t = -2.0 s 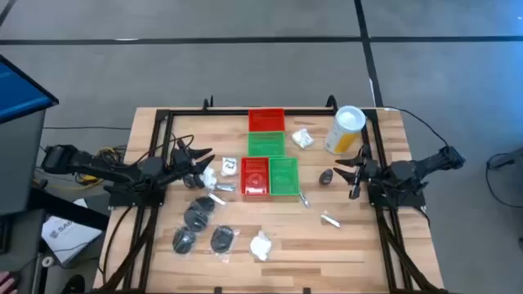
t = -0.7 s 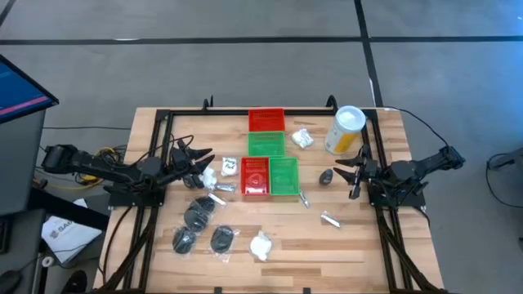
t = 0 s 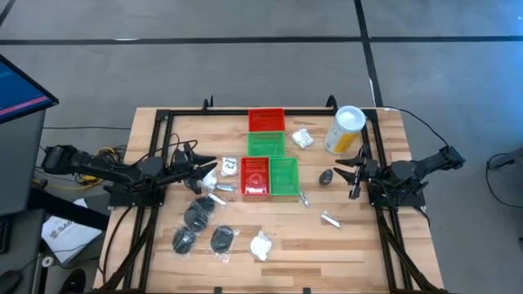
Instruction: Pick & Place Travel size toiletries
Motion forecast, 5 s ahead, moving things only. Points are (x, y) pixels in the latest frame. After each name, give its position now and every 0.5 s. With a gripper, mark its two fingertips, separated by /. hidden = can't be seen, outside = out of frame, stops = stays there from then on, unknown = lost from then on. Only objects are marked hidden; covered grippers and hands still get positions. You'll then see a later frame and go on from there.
robot's left gripper: (217, 158)/(219, 163) (216, 161)/(217, 166) (204, 160)/(208, 169) (203, 161)/(208, 172) (198, 164)/(205, 174) (193, 167)/(200, 176) (190, 170)/(198, 181) (187, 175)/(195, 185) (188, 178)/(196, 186) (190, 178)/(196, 184) (194, 178)/(200, 185)

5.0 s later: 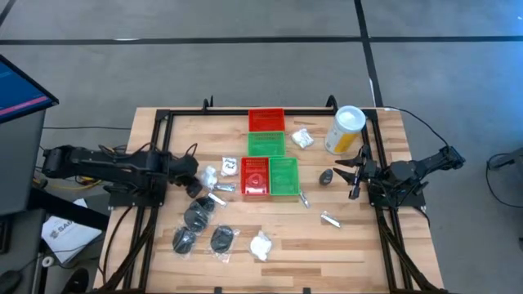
small dark bottle: hidden (194, 173) hidden (241, 170) (251, 170) (253, 170) (256, 169) stops
robot's left gripper: (193, 179)/(199, 185) (204, 174)/(210, 181) (229, 167)/(234, 175) (249, 166)/(253, 175) (254, 167)/(258, 176) (254, 167)/(259, 177) (255, 166)/(259, 176) (255, 163)/(260, 175) (254, 161)/(260, 174) (241, 157)/(247, 169) (217, 164)/(226, 174)

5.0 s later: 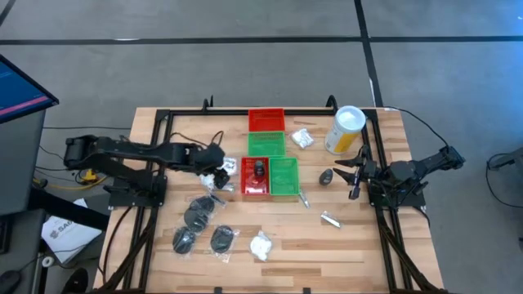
white cotton packet: (209, 177) (209, 177) hidden hidden hidden (233, 167) (257, 170) (266, 180) (270, 186) (270, 189) (269, 190)
robot's left gripper: (217, 164)/(226, 174) (207, 169)/(217, 177) (208, 171)/(215, 177) (212, 173)/(212, 173) (215, 171)/(215, 171) (235, 160)/(235, 161) (256, 165)/(256, 165) (265, 176)/(265, 177) (270, 181)/(270, 181) stops
robot's right gripper: (333, 168)/(334, 161) (333, 168)/(334, 161) (333, 167)/(334, 161) (333, 168)/(334, 161) (333, 168)/(334, 161) (333, 167)/(335, 161) (331, 168)/(332, 162) (314, 167)/(315, 160) (290, 170)/(291, 157) (281, 183)/(280, 170) (282, 189)/(280, 177)

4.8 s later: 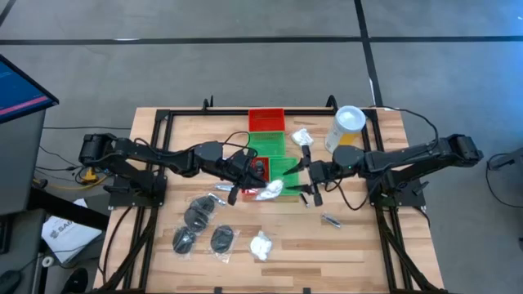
white cotton packet: (270, 190) (269, 191) (268, 191) (268, 190) (275, 183) (281, 174) (283, 167) (283, 164) (284, 172) stops
robot's left gripper: (269, 185)/(269, 185) (269, 185)/(269, 185) (269, 185)/(269, 185) (270, 179)/(269, 182) (269, 171)/(268, 176) (268, 174)/(267, 179) stops
robot's right gripper: (285, 188)/(282, 176) (281, 188)/(279, 177) (278, 187)/(278, 186) (280, 185)/(280, 185) (288, 180)/(288, 180) (294, 170)/(294, 170) (291, 163)/(291, 163) (288, 164)/(289, 160) (288, 166)/(290, 155) (294, 155)/(297, 146) (298, 147)/(302, 140)

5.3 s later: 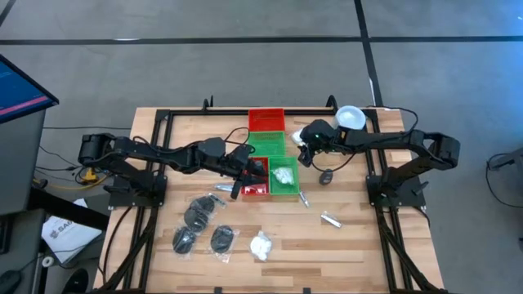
white cotton packet: (302, 138) hidden hidden hidden (295, 135) (287, 150) (282, 165) (277, 171) (275, 170) (276, 172) (278, 176)
robot's left gripper: (268, 177)/(267, 182) (268, 177)/(267, 182) (268, 177)/(267, 182) (268, 177)/(267, 182) (268, 177)/(267, 182) (269, 168)/(269, 174) (269, 161)/(269, 174) (269, 158)/(269, 171) (271, 167)/(270, 173) (270, 170)/(270, 171) (270, 173)/(270, 174)
robot's right gripper: (298, 146)/(303, 139) (295, 146)/(299, 139) (297, 143)/(299, 140) (299, 141)/(299, 141) (298, 134)/(298, 134) (292, 151)/(292, 151) (285, 167)/(285, 167) (284, 170)/(284, 170) (282, 167)/(282, 167) (282, 167)/(282, 167) (290, 171)/(290, 164)

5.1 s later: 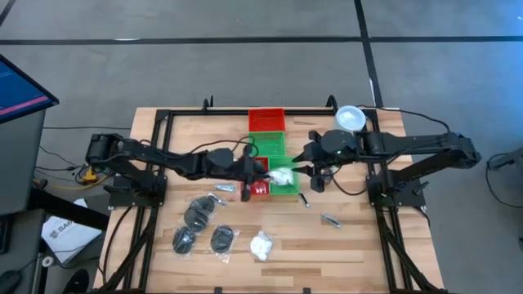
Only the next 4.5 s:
white cotton packet: (279, 176) (282, 179) (286, 181) (289, 184) (290, 187) (290, 187) (289, 187) stops
robot's left gripper: (272, 176)/(272, 176) (281, 182)/(281, 182) (281, 182)/(281, 182) (283, 183)/(284, 183) (284, 185)/(284, 187) (284, 181)/(285, 187) (282, 178)/(282, 185) (257, 181)/(258, 188) (231, 177)/(233, 182) (229, 173)/(231, 180)

